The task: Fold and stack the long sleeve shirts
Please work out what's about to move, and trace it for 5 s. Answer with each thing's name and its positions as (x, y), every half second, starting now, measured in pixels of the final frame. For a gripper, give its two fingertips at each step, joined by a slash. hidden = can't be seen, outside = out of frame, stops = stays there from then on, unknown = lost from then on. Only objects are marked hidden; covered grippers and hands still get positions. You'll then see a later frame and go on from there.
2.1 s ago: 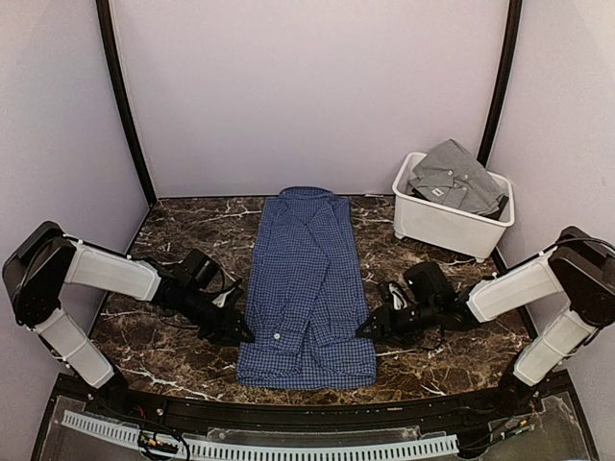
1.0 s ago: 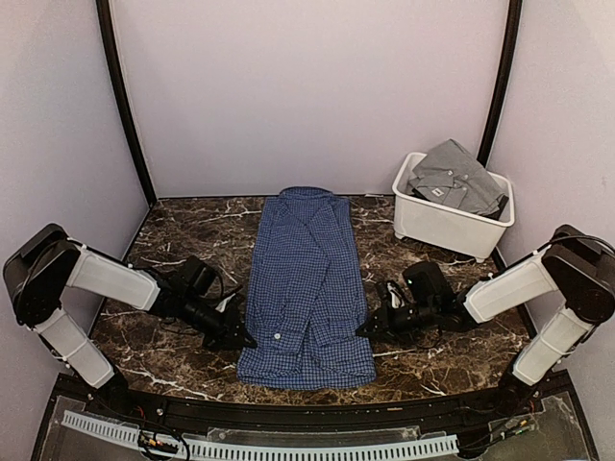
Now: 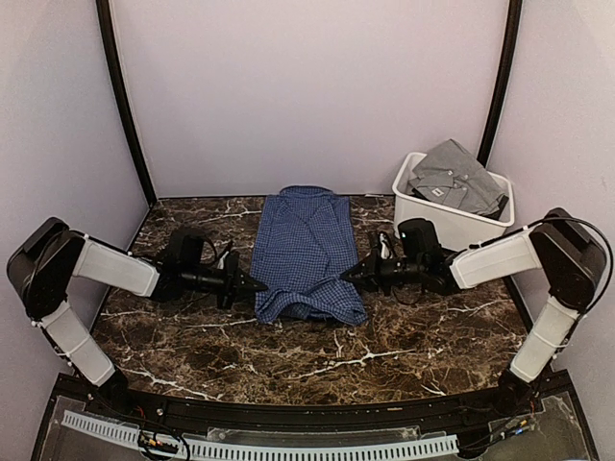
blue checked shirt: (307, 259) (307, 251) (307, 248) stops
robot's left gripper: (265, 289)/(265, 289) (267, 266)/(267, 265) (265, 264)/(265, 263) (262, 263)/(269, 247) (252, 244)/(263, 229) (263, 246)/(266, 243) (267, 253)/(269, 251) (264, 252)/(267, 250) (260, 248)/(265, 245) (250, 257)/(257, 253) (277, 282)/(281, 278)
robot's right gripper: (342, 277)/(342, 277) (346, 267)/(346, 267) (351, 268)/(351, 268) (349, 251)/(358, 262) (344, 231)/(359, 239) (314, 247)/(319, 248) (308, 249)/(320, 250) (333, 234)/(346, 237) (340, 235)/(351, 236) (340, 253)/(349, 253) (324, 274)/(332, 274)

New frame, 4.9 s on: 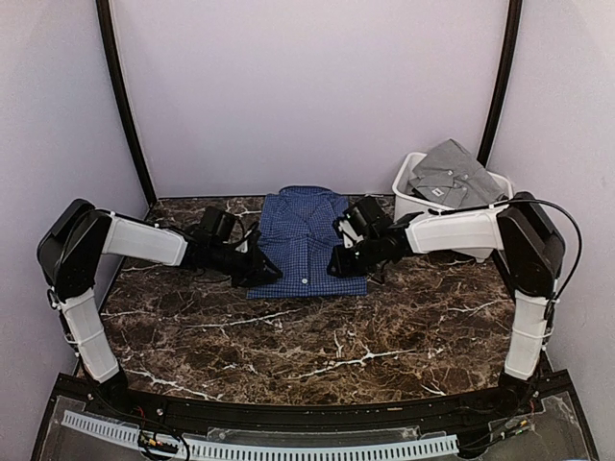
blue checked shirt: (307, 246) (305, 248) (304, 248) (303, 248) (303, 248) (303, 248) (302, 248) (308, 258) (319, 273) stops
robot's left gripper: (275, 279)/(280, 275) (263, 296)/(267, 293) (255, 295)/(260, 291) (257, 267)/(262, 263) (245, 283)/(252, 279) (230, 300)/(239, 296) (239, 301)/(247, 299) (240, 313)/(240, 313) (223, 340)/(229, 339) (241, 321)/(255, 319) (252, 325)/(253, 325)
robot's right gripper: (327, 272)/(336, 271) (330, 290)/(338, 291) (345, 280)/(354, 282) (341, 286)/(349, 287) (352, 293)/(361, 294) (353, 299)/(360, 299) (352, 300)/(356, 300) (359, 304)/(359, 304) (371, 341)/(379, 340) (345, 298)/(349, 298) (330, 288)/(330, 288)

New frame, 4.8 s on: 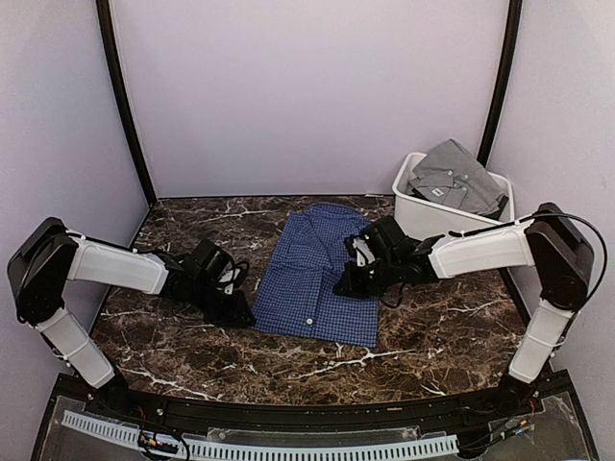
blue checked shirt: (321, 277) (319, 277) (316, 278) (314, 279) (314, 279) (313, 279) (313, 279) (313, 279) (313, 278) (311, 279) (308, 280)
robot's left gripper: (249, 324)/(255, 323) (252, 328)/(252, 328) (250, 331)/(251, 331) (249, 332)/(249, 332) (249, 332)/(249, 332) (249, 333)/(249, 333) (249, 333)/(249, 333) (249, 333)/(249, 333) (249, 334)/(249, 333) (248, 334)/(248, 334) (236, 335)/(245, 332)
robot's right gripper: (334, 290)/(335, 290) (320, 283)/(320, 283) (309, 274)/(314, 276) (308, 272)/(320, 280) (296, 292)/(311, 301) (288, 269)/(297, 276) (303, 272)/(307, 274) (315, 256)/(330, 257) (310, 282)/(318, 281) (314, 284)/(334, 281) (339, 291)/(367, 287)

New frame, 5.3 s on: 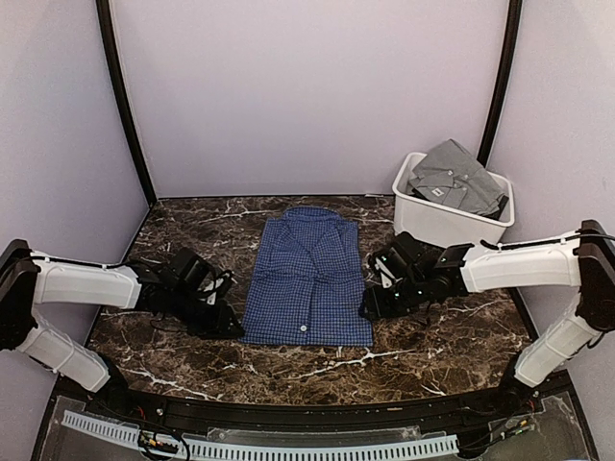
blue checked shirt: (307, 280) (307, 280) (307, 280) (306, 281) (305, 284) (303, 258) (302, 263) (300, 310) (304, 295) (307, 268) (308, 263)
robot's left gripper: (234, 337)/(244, 334) (235, 342)/(242, 341) (237, 344)/(243, 343) (242, 344)/(242, 344) (233, 334)/(233, 334) (258, 233)/(258, 233) (263, 256)/(263, 256) (240, 285)/(240, 284) (248, 262)/(248, 262) (261, 251)/(262, 251) (264, 236)/(264, 236)
robot's right gripper: (360, 314)/(380, 311) (365, 344)/(375, 342) (361, 346)/(369, 345) (366, 345)/(366, 345) (368, 327)/(368, 327) (347, 240)/(347, 240) (350, 257)/(350, 257) (355, 277)/(355, 277) (363, 265)/(363, 265) (356, 254)/(356, 254) (360, 239)/(360, 239)

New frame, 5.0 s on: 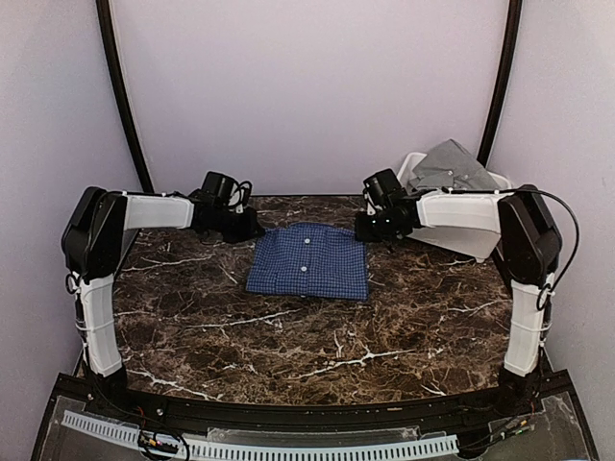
blue checked shirt: (308, 262) (308, 261) (307, 260) (308, 286) (310, 294) (313, 293) (313, 291) (311, 284) stops
robot's left gripper: (264, 234)/(264, 233) (274, 191)/(274, 191) (285, 222)/(285, 222) (258, 269)/(258, 268) (248, 259)/(249, 258) (243, 242)/(258, 236) (250, 264)/(262, 260) (264, 275)/(275, 271) (295, 304)/(304, 301) (291, 303)/(301, 300) (255, 297)/(264, 292)
robot's right gripper: (360, 235)/(360, 235) (356, 209)/(356, 209) (358, 229)/(358, 229) (357, 264)/(357, 264) (366, 255)/(366, 255) (345, 246)/(365, 245) (299, 265)/(314, 262) (293, 261)/(312, 257) (297, 240)/(317, 238) (312, 284)/(322, 282) (310, 309)/(322, 305)

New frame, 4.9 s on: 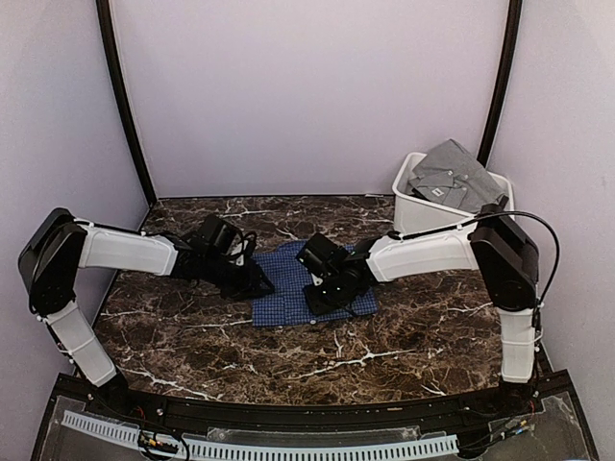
blue checked shirt: (311, 284) (311, 284) (311, 284) (311, 284) (309, 284) (298, 284) (289, 285) (282, 278) (257, 253) (242, 243) (243, 247)
robot's left gripper: (264, 294)/(274, 290) (247, 296)/(258, 291) (249, 300)/(259, 295) (254, 298)/(262, 295) (259, 296)/(260, 296) (242, 290)/(243, 289) (236, 281)/(236, 281) (234, 266)/(235, 266) (242, 217)/(242, 216) (248, 200)/(249, 200) (247, 203)/(247, 203)
robot's right gripper: (311, 309)/(322, 305) (308, 299)/(323, 295) (327, 288)/(343, 285) (350, 286)/(365, 285) (356, 283)/(370, 283) (350, 275)/(361, 274) (340, 280)/(346, 280) (338, 288)/(343, 287) (291, 281)/(296, 280) (246, 282)/(253, 282) (262, 281)/(273, 282)

